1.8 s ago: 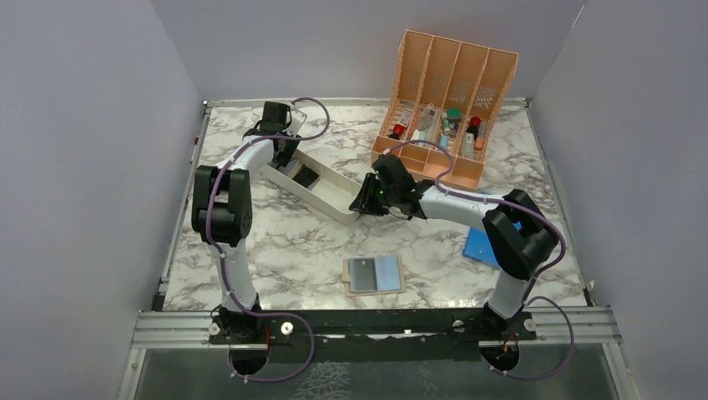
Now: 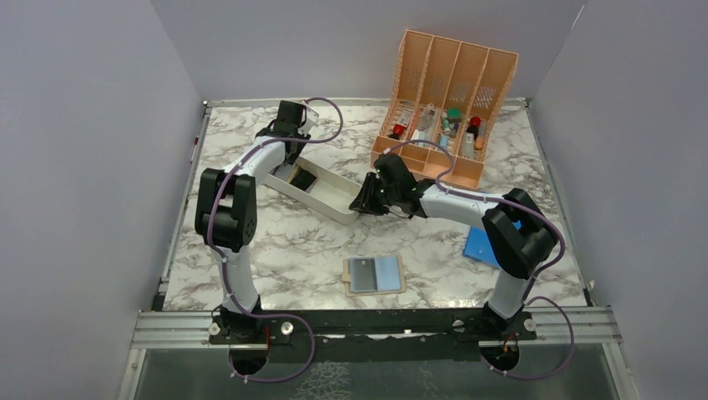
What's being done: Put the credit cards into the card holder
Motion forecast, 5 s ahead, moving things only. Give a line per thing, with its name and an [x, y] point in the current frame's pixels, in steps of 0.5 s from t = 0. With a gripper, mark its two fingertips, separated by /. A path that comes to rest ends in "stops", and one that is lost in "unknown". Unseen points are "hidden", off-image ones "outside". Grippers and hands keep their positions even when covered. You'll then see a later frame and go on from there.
grey credit card with black stripe: hidden hidden hidden hidden hidden hidden hidden [338, 206] [361, 257] [366, 269] [369, 273]
robot's left gripper: [273, 148]/[285, 156] [270, 152]/[281, 159] [271, 155]/[278, 159] [274, 157]/[275, 159] [277, 155]/[277, 155] [281, 147]/[281, 147] [299, 128]/[299, 128] [346, 194]/[346, 194] [356, 247]/[356, 247] [365, 254]/[365, 254] [366, 258]/[366, 258]
robot's right gripper: [351, 209]/[357, 211] [351, 209]/[357, 211] [351, 209]/[357, 211] [351, 209]/[357, 211] [350, 209]/[356, 211] [349, 208]/[356, 211] [351, 208]/[365, 211] [381, 231]/[392, 231] [401, 266]/[408, 267] stops

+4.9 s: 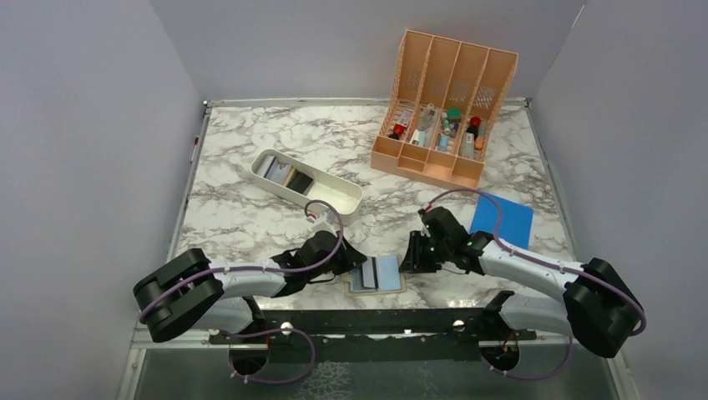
grey credit card with black stripe: [368, 273] [371, 275] [373, 276] [375, 277] [375, 276] [376, 275] [378, 275] stops
robot's left gripper: [366, 257]/[366, 257] [367, 259]/[367, 259] [370, 262]/[371, 261] [374, 263]/[374, 263] [372, 261]/[372, 261] [371, 261]/[372, 261] [365, 262]/[377, 258] [366, 264]/[379, 261] [374, 267]/[387, 264] stops

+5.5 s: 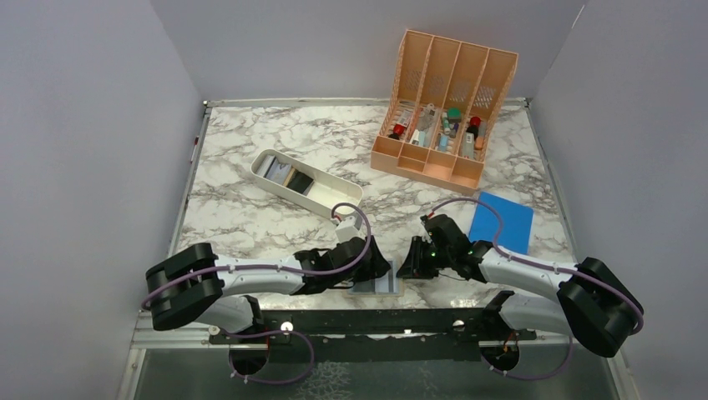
robot's left gripper: [372, 268]/[388, 266] [376, 269]/[392, 267] [381, 268]/[397, 266] [360, 254]/[372, 252] [335, 265]/[347, 263] [342, 269]/[346, 268] [354, 268]/[354, 268] [366, 260]/[366, 260] [372, 262]/[372, 262] [375, 264]/[377, 263] [373, 268]/[380, 265]
robot's right gripper: [398, 274]/[402, 275] [397, 273]/[402, 275] [398, 274]/[404, 276] [394, 272]/[406, 276] [387, 269]/[402, 276] [381, 272]/[393, 280] [380, 263]/[388, 269] [383, 271]/[392, 276] [386, 272]/[391, 274] [381, 265]/[389, 269] [379, 265]/[388, 271]

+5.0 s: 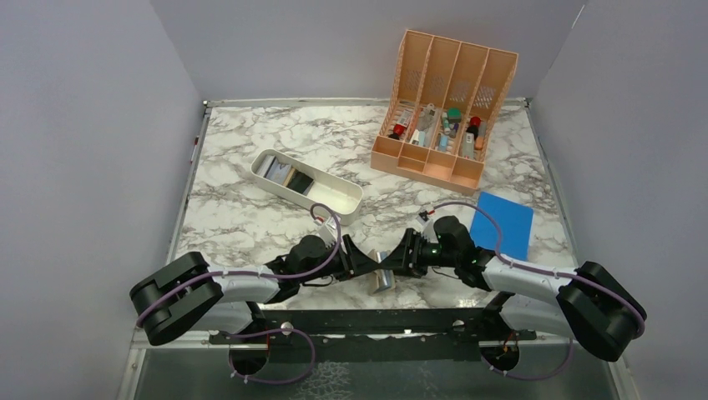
tan folding card holder: [382, 272] [381, 269] [394, 275] [394, 289] [394, 290] [394, 292] [393, 291] [390, 291] [388, 287] stops
robot's left gripper: [373, 268]/[380, 265] [378, 264]/[379, 264] [402, 274]/[403, 274] [399, 285]/[401, 283] [401, 277]/[405, 275] [391, 269]/[398, 270] [376, 290]/[386, 291] [369, 286]/[381, 289] [356, 276]/[370, 279] [344, 266]/[358, 267] [333, 265]/[347, 263]
robot's right gripper: [379, 265]/[388, 271] [385, 264]/[387, 265] [408, 261]/[409, 261] [412, 267]/[418, 268] [413, 267]/[422, 269] [405, 261]/[417, 261] [405, 284]/[419, 285] [401, 288]/[406, 290] [401, 284]/[401, 284] [401, 258]/[413, 260] [388, 291]/[404, 284]

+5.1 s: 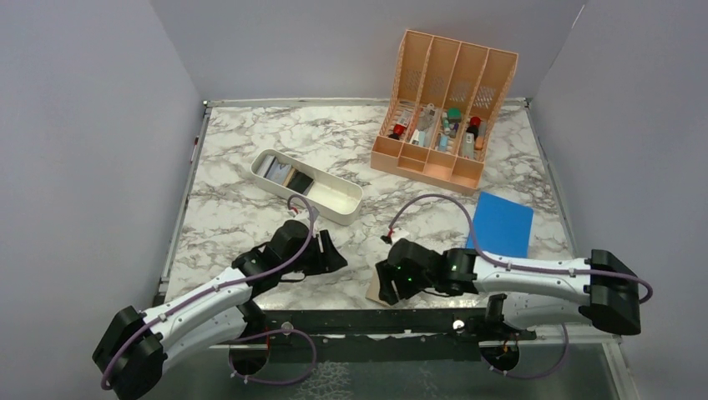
tan folding card holder: [383, 287] hidden [376, 279] [370, 280] [360, 289] [357, 294] hidden [362, 275] hidden [357, 278] [360, 289]
robot's left gripper: [333, 264]/[346, 262] [331, 263]/[344, 261] [329, 265]/[342, 263] [337, 274]/[348, 271] [342, 275]/[351, 269] [350, 280]/[354, 278] [353, 274]/[353, 274] [352, 271]/[352, 271] [342, 252]/[351, 248] [337, 247]/[348, 247] [343, 262]/[349, 263]
robot's right gripper: [381, 295]/[398, 286] [366, 307]/[385, 288] [361, 303]/[371, 292] [365, 294]/[365, 294] [355, 297]/[356, 297] [351, 296]/[353, 294] [344, 302]/[360, 281] [349, 293]/[356, 278] [354, 270]/[356, 267] [360, 278]/[362, 277] [359, 274]/[369, 270]

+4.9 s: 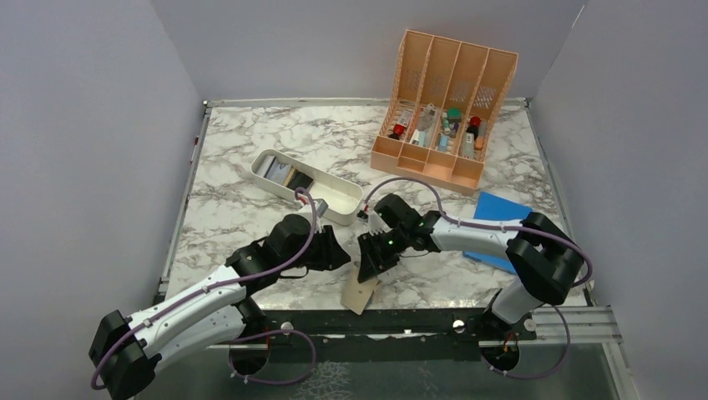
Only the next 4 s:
tan folding card holder: [360, 291] [362, 286] [363, 284] [363, 282] [365, 279] stops
robot's left gripper: [342, 257]/[350, 258] [348, 276]/[352, 276] [351, 285]/[354, 285] [357, 297]/[357, 297] [363, 291]/[363, 291] [362, 277]/[363, 277] [354, 273]/[355, 274] [355, 270]/[356, 271] [358, 268]/[359, 268]
robot's right gripper: [359, 280]/[367, 277] [364, 270]/[378, 265] [374, 265]/[388, 262] [385, 275]/[393, 274] [385, 277]/[392, 276] [385, 271]/[389, 271] [384, 268]/[388, 268] [381, 265]/[384, 265] [378, 267]/[381, 266]

